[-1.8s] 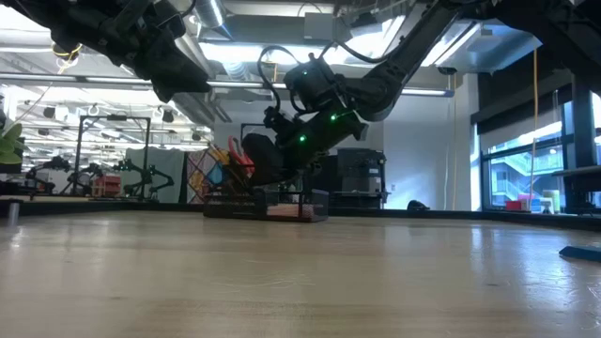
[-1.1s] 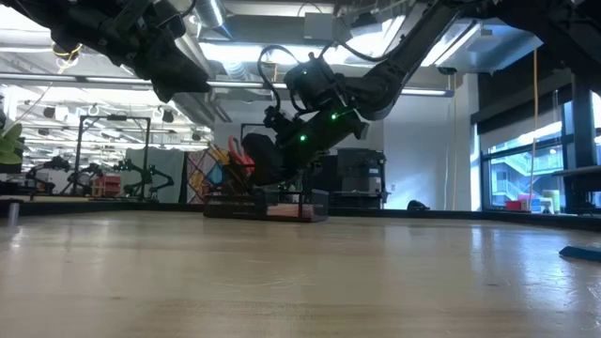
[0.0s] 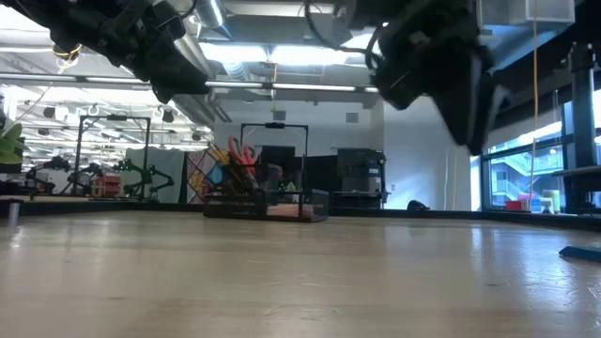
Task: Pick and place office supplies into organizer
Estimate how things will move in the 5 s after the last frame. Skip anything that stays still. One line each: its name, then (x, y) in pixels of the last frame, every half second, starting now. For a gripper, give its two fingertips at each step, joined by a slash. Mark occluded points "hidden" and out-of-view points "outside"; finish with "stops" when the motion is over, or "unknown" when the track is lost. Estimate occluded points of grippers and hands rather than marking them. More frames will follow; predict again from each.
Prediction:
blue eraser: (588, 253) (588, 253) (588, 253) (588, 253) (588, 253) (566, 249) (539, 244) (412, 183) (282, 122) (239, 135) (239, 177)
robot's right gripper: (461, 143)/(473, 154) (516, 144)/(554, 156) (555, 187)/outside (587, 246)/outside outside outside outside (420, 185)/(429, 191) (263, 112)/(269, 117) (235, 125)/(240, 128) (235, 178)/(241, 179)

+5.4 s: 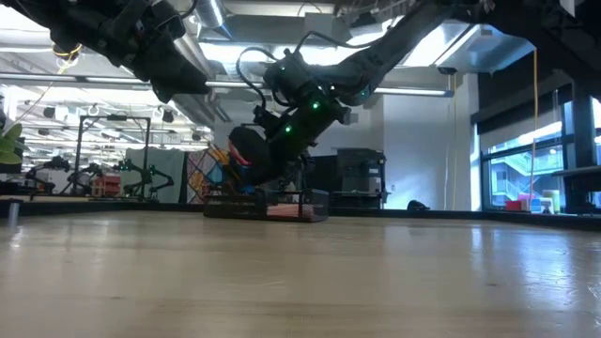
blue eraser: (246, 185) (247, 187) (248, 188) (247, 198) (246, 206) stops
robot's left gripper: (209, 90)/(207, 83) (209, 90)/(206, 83) (209, 90)/(206, 83) (209, 90)/(206, 83) (209, 90)/(207, 83) (210, 85)/(208, 77) (177, 9)/outside (157, 47)/(156, 38) (166, 75)/(165, 67) (170, 103)/(171, 97) (170, 103)/(171, 99)
robot's right gripper: (245, 181)/(251, 182) (247, 184)/(253, 184) (247, 184)/(253, 184) (246, 184)/(254, 185) (245, 183)/(255, 184) (251, 55)/(255, 68) (358, 12)/(356, 26) (419, 42)/(413, 54) (450, 44)/(442, 57) (449, 52)/(441, 63) (447, 80)/(439, 90)

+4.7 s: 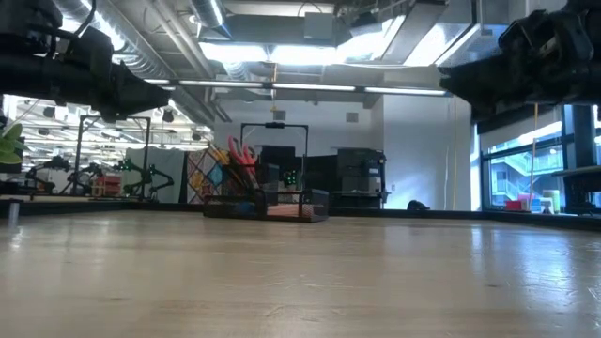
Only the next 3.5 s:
robot's right gripper: (447, 71)/(439, 81) (447, 80)/(439, 90) (453, 153)/(447, 149) (456, 110)/(454, 109) (458, 96)/(457, 95) stops

